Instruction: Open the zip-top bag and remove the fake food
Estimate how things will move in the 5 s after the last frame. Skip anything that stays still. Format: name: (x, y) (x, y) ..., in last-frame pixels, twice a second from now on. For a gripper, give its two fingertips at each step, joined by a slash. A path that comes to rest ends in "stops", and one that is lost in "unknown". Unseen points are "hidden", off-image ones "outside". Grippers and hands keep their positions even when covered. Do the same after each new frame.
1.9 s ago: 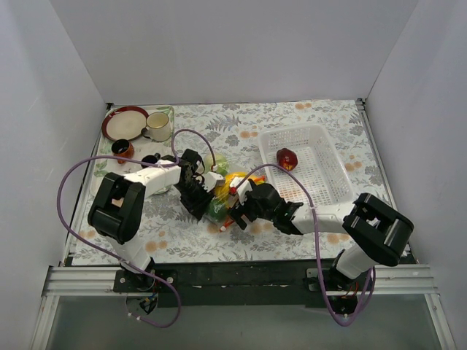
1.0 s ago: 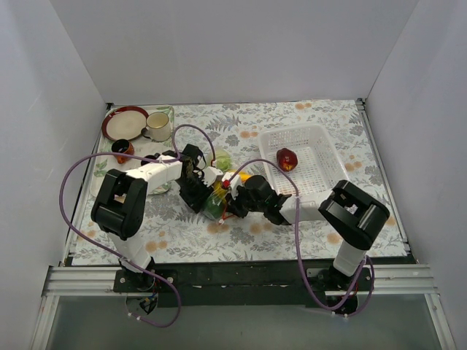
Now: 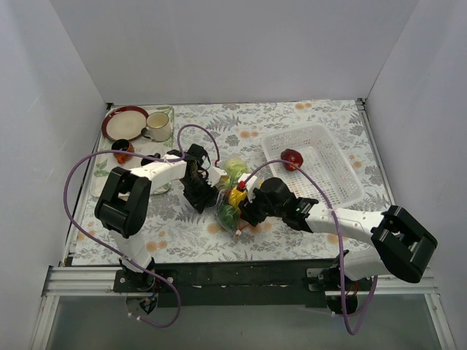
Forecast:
white plastic basket: (312, 168) (312, 168) (312, 168) (320, 169) stops
yellow banana bunch: (243, 192) (242, 191) (247, 188) (257, 193) (256, 197) (252, 197) (250, 198) (249, 199) (254, 202) (265, 208) (307, 146)
dark green lime: (228, 216) (226, 214) (229, 210) (239, 215) (239, 218) (236, 219) (235, 219) (233, 219) (235, 213) (238, 213) (243, 215)
red-orange carrot with green leaves: hidden hidden (231, 189) (240, 194) (242, 195) (240, 195) hidden hidden (244, 201) stops
white radish with green leaves: hidden hidden hidden (228, 184) (226, 185) (227, 187) (220, 191) stops
robot's left gripper: (197, 208)/(201, 212) (197, 208)/(201, 212) (196, 207)/(200, 212) (196, 207)/(199, 211) (205, 172)/(210, 177) (212, 185)/(217, 188) (221, 175)/(226, 178) (218, 183)/(223, 186) (216, 180)/(221, 184) stops
robot's right gripper: (240, 216)/(247, 205) (238, 217)/(245, 207) (243, 209)/(243, 209) (256, 213)/(256, 213) (253, 217)/(253, 217) (251, 219)/(251, 218) (249, 219)/(250, 219) (249, 218)/(249, 217) (257, 219)/(258, 218) (264, 232)/(264, 231) (282, 169)/(282, 169)

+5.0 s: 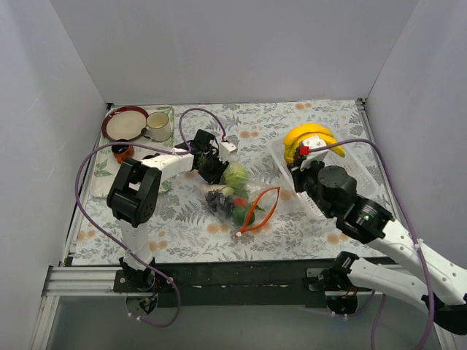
yellow banana bunch: (310, 141) (347, 162) (334, 177) (334, 172) (336, 180) stops
dark green lime: (243, 215) (243, 215) (243, 215) (243, 215) (242, 215) (242, 215) hidden hidden hidden hidden (305, 177)
red-orange carrot with green leaves: (245, 203) (245, 203) (245, 203) (245, 203) (244, 203) (243, 202) (242, 200) (253, 190) (297, 156) (310, 168) hidden
robot's right gripper: (289, 163)/(290, 163) (308, 157)/(330, 159) (278, 167)/(293, 163) (260, 207)/(264, 201) (244, 220)/(254, 200) (240, 219)/(250, 199) (238, 217)/(245, 203) (248, 201)/(259, 186) (302, 163)/(322, 162) (304, 155)/(331, 156) (289, 168)/(293, 167)

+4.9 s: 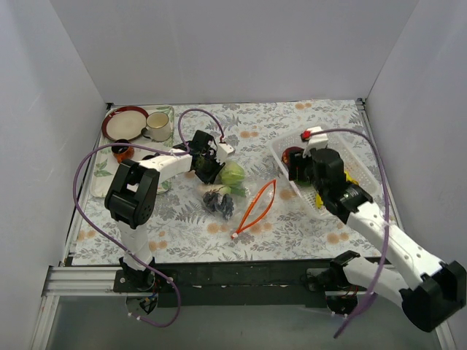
clear zip-top bag with orange zipper: (235, 198) (235, 198) (233, 202) (233, 201) (230, 204) (227, 205) (226, 204) (222, 200) stops
pale green cabbage: (231, 174) (231, 174) (232, 178) (234, 182) (228, 183) (225, 185) (224, 184) (220, 180) (220, 183) stops
white radish with green leaves: (217, 190) (217, 190) (218, 196) (219, 194) (216, 199) (213, 201) (218, 200) (234, 198) (263, 178) (295, 154) (296, 162)
dark grape bunch: (218, 203) (219, 204) (223, 210) (222, 207) (217, 209) (215, 212) (214, 211) (210, 208) stops
robot's left gripper: (210, 180)/(212, 182) (211, 181)/(212, 182) (214, 185)/(215, 186) (219, 180)/(220, 181) (212, 191)/(213, 191) (209, 194)/(211, 195) (209, 193)/(210, 194) (198, 187)/(199, 187) stops
robot's right gripper: (289, 162)/(306, 158) (260, 200)/(270, 192) (251, 209)/(268, 194) (241, 211)/(257, 195) (234, 214)/(247, 200) (233, 208)/(240, 200) (235, 206)/(235, 206) (254, 205)/(254, 205) (276, 172)/(276, 172) (324, 155)/(324, 155) (306, 163)/(332, 165)

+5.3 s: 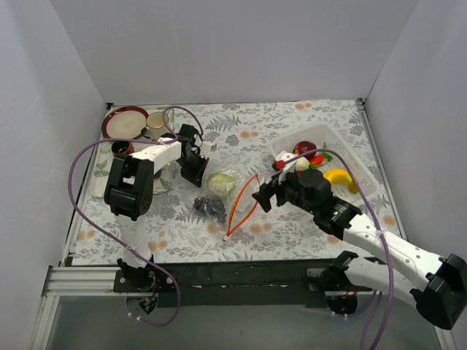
clear zip-top bag with orange zipper: (223, 199) (221, 200) (216, 202) (210, 200) (209, 201) (214, 201) (216, 200) (219, 195) (224, 193) (223, 196) (218, 197)
dark grape bunch: (209, 208) (210, 208) (207, 208) (205, 208) (205, 206) (218, 206) (249, 194) hidden hidden (318, 166) (318, 167)
robot's left gripper: (200, 186)/(201, 187) (201, 187)/(202, 187) (201, 188)/(202, 189) (198, 192)/(200, 192) (199, 189)/(201, 189) (195, 192)/(197, 192) (193, 190)/(195, 191) (197, 184)/(198, 184) (209, 168)/(210, 169) (207, 172)/(208, 173) (201, 183)/(202, 183)
robot's right gripper: (254, 192)/(272, 176) (239, 215)/(252, 195) (223, 220)/(232, 199) (208, 218)/(216, 198) (214, 219)/(219, 208) (233, 208)/(233, 208) (256, 195)/(256, 195) (324, 163)/(324, 163) (312, 173)/(340, 173) (261, 202)/(281, 186) (250, 209)/(250, 209)

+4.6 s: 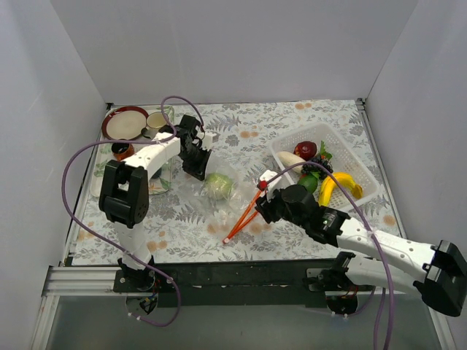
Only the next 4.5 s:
clear zip-top bag with orange zipper: (223, 197) (217, 197) (218, 196) (221, 193) (221, 195) (223, 190) (227, 191) (232, 184) (231, 183) (235, 183)
pale green cabbage: (218, 186) (217, 187) (218, 186) (221, 185) (227, 183) (249, 186) (303, 155) (328, 150) hidden (341, 157)
robot's left gripper: (203, 180)/(204, 180) (201, 183)/(202, 183) (207, 188)/(208, 188) (210, 191)/(211, 191) (209, 191)/(210, 191) (200, 184)/(201, 184) (203, 181)/(205, 181) (205, 171)/(210, 172) (201, 148)/(221, 154) (194, 145)/(216, 151)
robot's right gripper: (255, 206)/(263, 198) (247, 210)/(248, 208) (226, 206)/(240, 188) (220, 200)/(234, 182) (226, 195)/(233, 185) (249, 198)/(259, 187) (301, 167)/(317, 163) (317, 162)/(343, 164) (304, 151)/(331, 151) (290, 172)/(314, 167)

